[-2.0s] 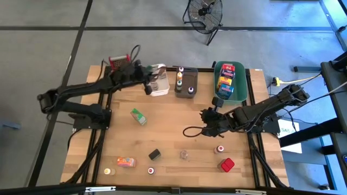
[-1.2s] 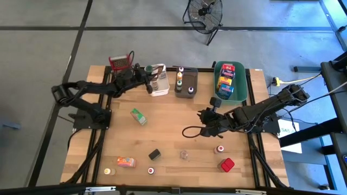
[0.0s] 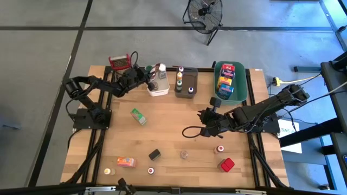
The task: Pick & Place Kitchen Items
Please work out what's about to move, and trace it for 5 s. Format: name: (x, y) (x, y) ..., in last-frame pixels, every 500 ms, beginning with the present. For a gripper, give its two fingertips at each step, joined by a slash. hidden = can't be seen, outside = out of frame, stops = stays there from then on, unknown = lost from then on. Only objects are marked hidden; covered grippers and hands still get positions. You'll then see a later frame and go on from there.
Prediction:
robot's left gripper: (155, 71)/(155, 71) (157, 73)/(157, 74) (158, 74)/(158, 75) (157, 74)/(158, 75) (157, 73)/(159, 76) (159, 75)/(161, 78) (151, 69)/(154, 72) (151, 91)/(153, 95) (155, 113)/(154, 119) (160, 120)/(158, 131) (152, 138)/(149, 150)
robot's right gripper: (198, 114)/(198, 112) (198, 114)/(198, 112) (198, 114)/(198, 112) (198, 114)/(198, 112) (198, 114)/(198, 112) (198, 114)/(198, 112) (198, 114)/(198, 112) (198, 114)/(198, 112) (196, 117)/(197, 115) (194, 131)/(195, 128) (195, 151)/(195, 149)

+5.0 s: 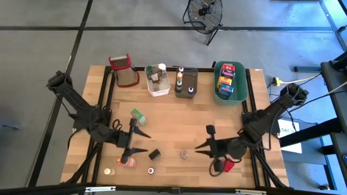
robot's left gripper: (152, 138)/(149, 150) (154, 141)/(153, 153) (157, 140)/(156, 152) (156, 145)/(156, 157) (156, 148)/(155, 160) (149, 143)/(152, 154) (149, 145)/(153, 156) (152, 149)/(157, 160) stops

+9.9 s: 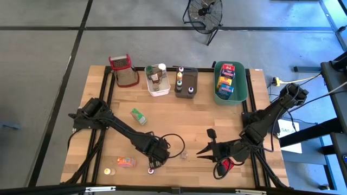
robot's left gripper: (155, 149)/(156, 156) (156, 148)/(156, 152) (161, 126)/(162, 131) (161, 83)/(163, 87) (161, 71)/(164, 75) (161, 76)/(164, 79) (161, 78)/(164, 80) (161, 79)/(164, 81) (163, 81)/(166, 84) (163, 83)/(168, 88) (165, 77)/(171, 83)
robot's right gripper: (197, 157)/(197, 154) (198, 157)/(197, 154) (198, 157)/(197, 154) (197, 158)/(196, 155) (201, 164)/(200, 162) (199, 171)/(199, 168) stops

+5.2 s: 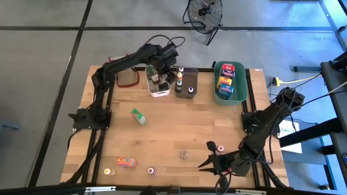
robot's left gripper: (166, 74)/(172, 81) (151, 80)/(156, 91) (138, 91)/(143, 103) (139, 97)/(142, 109) stops
robot's right gripper: (199, 170)/(198, 167) (199, 170)/(198, 167) (198, 166)/(198, 163) (195, 157)/(194, 155) (194, 157)/(194, 154) (195, 156)/(195, 153) (209, 148)/(210, 140) (221, 149)/(224, 143) (218, 148)/(221, 142) (222, 146)/(225, 139) (219, 146)/(222, 140)

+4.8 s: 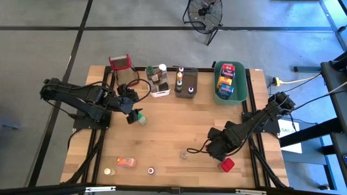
robot's right gripper: (221, 145)/(224, 139) (218, 150)/(221, 144) (216, 150)/(219, 144) (217, 151)/(222, 142) (218, 155)/(222, 145) (218, 154)/(222, 144) (218, 153)/(221, 144) (216, 148)/(218, 144) (200, 123)/(200, 118) (190, 87)/(191, 82) (190, 73)/(191, 70)

